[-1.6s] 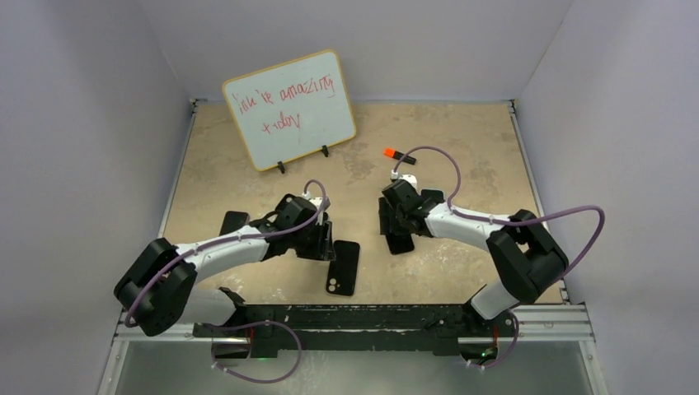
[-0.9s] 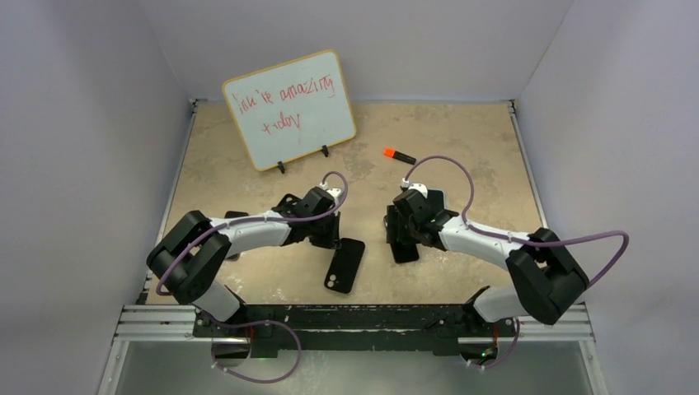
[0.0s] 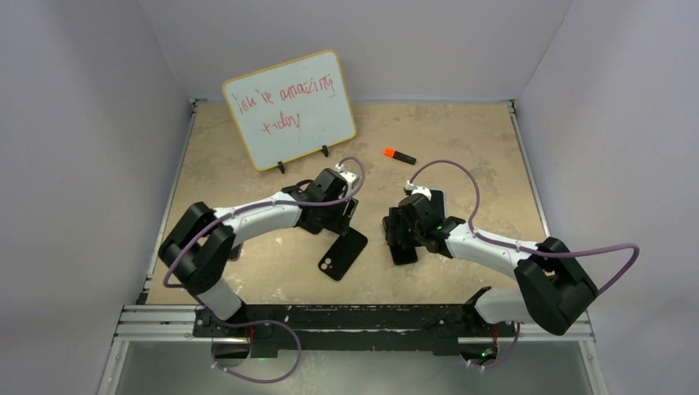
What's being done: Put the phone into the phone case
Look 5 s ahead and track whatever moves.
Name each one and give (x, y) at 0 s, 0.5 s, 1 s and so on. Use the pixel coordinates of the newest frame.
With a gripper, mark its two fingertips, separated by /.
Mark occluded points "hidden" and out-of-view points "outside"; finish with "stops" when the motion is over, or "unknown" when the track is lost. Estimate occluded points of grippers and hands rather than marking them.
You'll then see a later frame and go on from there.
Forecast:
black phone case: (343, 253) (343, 253) (344, 251) (346, 243) (351, 241) (357, 250) (358, 258) stops
black phone: (400, 239) (398, 239) (397, 239) (394, 241) (393, 240) (390, 239) (390, 241) (378, 236) (362, 236) (358, 248) (358, 255)
robot's left gripper: (330, 222)/(347, 229) (313, 250)/(328, 250) (316, 262)/(327, 262) (325, 254)/(326, 254) (325, 240)/(326, 241) (335, 244)/(336, 246) (335, 241)/(339, 251) (300, 194)/(328, 208) (285, 206)/(309, 203) (298, 226)/(313, 222) (302, 233)/(314, 229)
robot's right gripper: (388, 237)/(410, 237) (386, 237)/(408, 236) (385, 237)/(407, 236) (382, 240)/(403, 238) (382, 238)/(402, 234) (379, 240)/(398, 233) (379, 243)/(398, 236) (373, 246)/(391, 236) (353, 244)/(363, 224) (353, 260)/(353, 235) (356, 266)/(353, 243)

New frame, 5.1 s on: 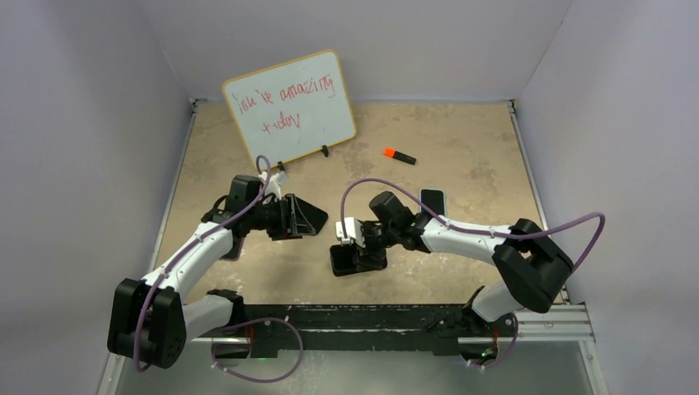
robot's left gripper: (303, 234)/(315, 231) (312, 243)/(323, 241) (317, 250)/(327, 247) (317, 250)/(328, 247) (317, 252)/(328, 249) (319, 254)/(329, 251) (328, 255)/(336, 254) (334, 258)/(341, 258) (339, 233)/(352, 234) (343, 241)/(352, 243) (340, 253)/(345, 254)
robot's right gripper: (356, 267)/(353, 244) (356, 267)/(354, 244) (357, 268)/(355, 245) (358, 269)/(355, 244) (352, 264)/(353, 236) (356, 230)/(368, 220) (373, 245)/(381, 244) (376, 247)/(385, 246) (371, 239)/(393, 242) (376, 254)/(395, 264) (371, 251)/(387, 262)

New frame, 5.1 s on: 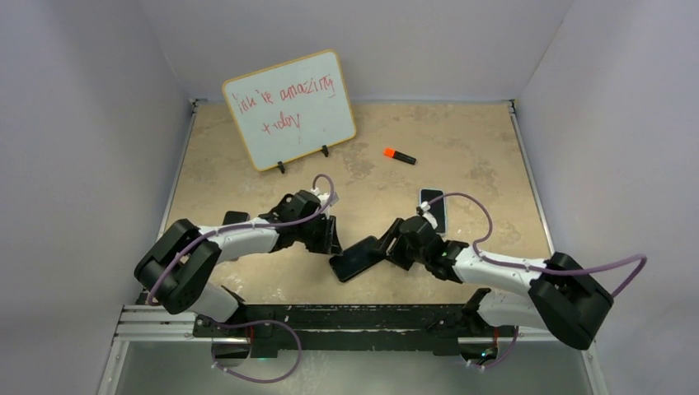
black phone case: (357, 259) (357, 254) (358, 254) (357, 254) (357, 253) (356, 252) (354, 251) (355, 250) (353, 239) (348, 234) (348, 234)
black phone: (357, 259) (357, 254) (358, 254) (357, 254) (357, 253) (356, 252) (354, 251) (355, 250) (353, 239) (348, 234) (348, 234)
robot's left gripper: (339, 253)/(343, 254) (345, 256)/(350, 255) (341, 243)/(346, 242) (346, 249)/(347, 249) (349, 249)/(350, 249) (344, 251)/(347, 250) (342, 251)/(345, 250) (340, 252)/(348, 250) (326, 220)/(337, 221) (333, 221)/(337, 222) (335, 224)/(336, 224)
robot's right gripper: (370, 247)/(384, 257) (364, 220)/(375, 225) (373, 233)/(382, 236) (367, 248)/(375, 250) (364, 249)/(372, 251) (360, 246)/(365, 250) (357, 246)/(360, 248) (359, 247)/(360, 247) (358, 234)/(359, 234) (355, 228)/(355, 228) (354, 230)/(355, 231)

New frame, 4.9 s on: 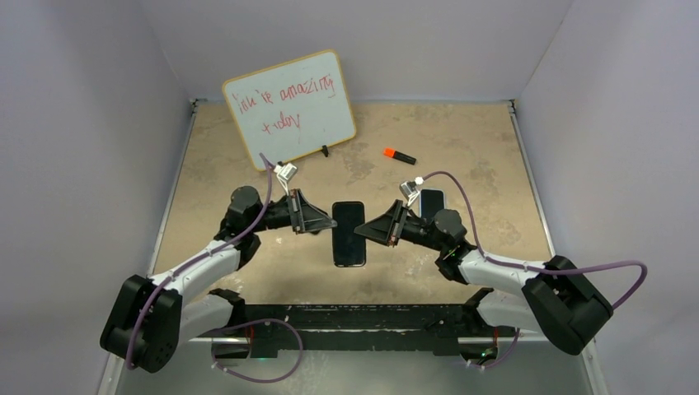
black phone case: (348, 234) (348, 234) (345, 235) (346, 243) (347, 251) (348, 254) (353, 246) (354, 219) stops
black phone: (348, 234) (348, 234) (345, 235) (346, 243) (347, 251) (348, 254) (353, 246) (354, 219) stops
robot's left gripper: (336, 223)/(336, 222) (333, 227)/(337, 223) (336, 229)/(338, 226) (334, 231)/(339, 229) (334, 238)/(338, 237) (334, 240)/(335, 240) (336, 235)/(337, 233) (334, 211)/(334, 209) stops
robot's right gripper: (354, 229)/(355, 231) (355, 229)/(355, 230) (352, 229)/(352, 231) (351, 240)/(351, 241) (350, 244)/(350, 244) (349, 247)/(350, 248) (359, 225)/(363, 231) (377, 211)/(380, 224) (375, 212)/(375, 219) (371, 216)/(371, 218) (369, 221)/(369, 222)

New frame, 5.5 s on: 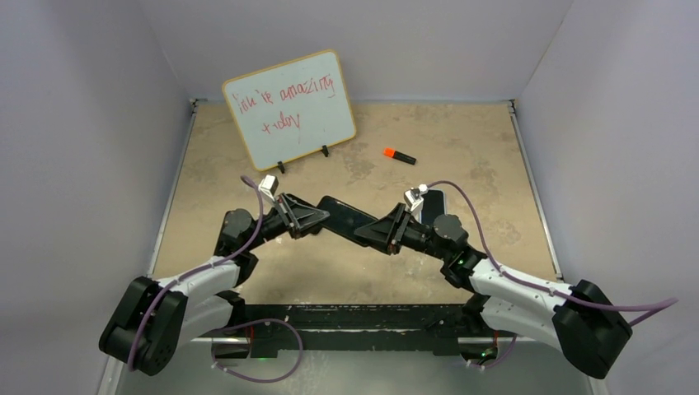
black phone case: (347, 222) (347, 222) (349, 231) (350, 244) (346, 249) (348, 234) (357, 216) (359, 211) (362, 210) (361, 215) (360, 217)
black phone: (347, 222) (347, 222) (349, 231) (350, 244) (346, 249) (348, 234) (357, 216) (359, 211) (362, 210) (361, 215) (360, 217)
robot's left gripper: (329, 214)/(328, 212) (328, 215)/(327, 213) (331, 228)/(331, 227) (335, 233)/(335, 233) (336, 235)/(335, 236) (336, 219)/(338, 218) (336, 225)/(337, 221) (349, 234)/(350, 234) (347, 231)/(352, 230) stops
robot's right gripper: (355, 231)/(357, 237) (356, 234)/(356, 235) (359, 236)/(366, 240) (354, 235)/(367, 228) (347, 251)/(347, 251) (347, 236)/(347, 236) (359, 214)/(360, 215) stops

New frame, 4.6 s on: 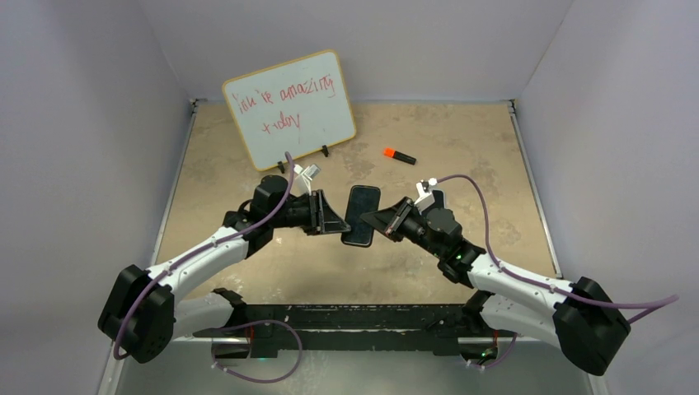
black phone case: (360, 216) (361, 218) (372, 218) (389, 207) (389, 216) stops
black phone: (360, 216) (361, 218) (372, 218) (389, 207) (389, 216) stops
black phone case: (303, 214) (303, 214) (303, 214) (303, 214) (303, 214) (303, 214) (305, 217) (312, 229) (320, 246) stops
robot's left gripper: (346, 228)/(350, 227) (345, 230)/(347, 230) (325, 219)/(343, 219) (289, 215)/(312, 212) (278, 217)/(298, 210) (280, 218)/(296, 211) (286, 220)/(294, 216) (299, 223)/(300, 223) (303, 238)/(318, 238) (262, 208)/(290, 203) (213, 211)/(239, 198)
robot's right gripper: (362, 216)/(363, 217) (361, 219)/(362, 220) (373, 215)/(374, 215) (389, 207)/(390, 207) (382, 210)/(398, 216) (386, 196)/(408, 201) (389, 191)/(411, 195) (389, 194)/(411, 198) (389, 198)/(411, 202) stops

